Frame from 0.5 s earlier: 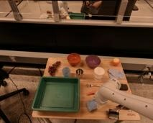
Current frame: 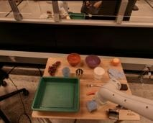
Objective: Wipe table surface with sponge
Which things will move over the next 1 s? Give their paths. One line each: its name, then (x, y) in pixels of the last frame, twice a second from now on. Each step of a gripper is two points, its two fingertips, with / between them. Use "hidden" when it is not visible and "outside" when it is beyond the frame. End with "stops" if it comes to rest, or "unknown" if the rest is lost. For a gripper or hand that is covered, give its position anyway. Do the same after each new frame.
robot's right gripper: (95, 103)/(95, 102) (97, 106)/(93, 99) (100, 112)/(91, 96)

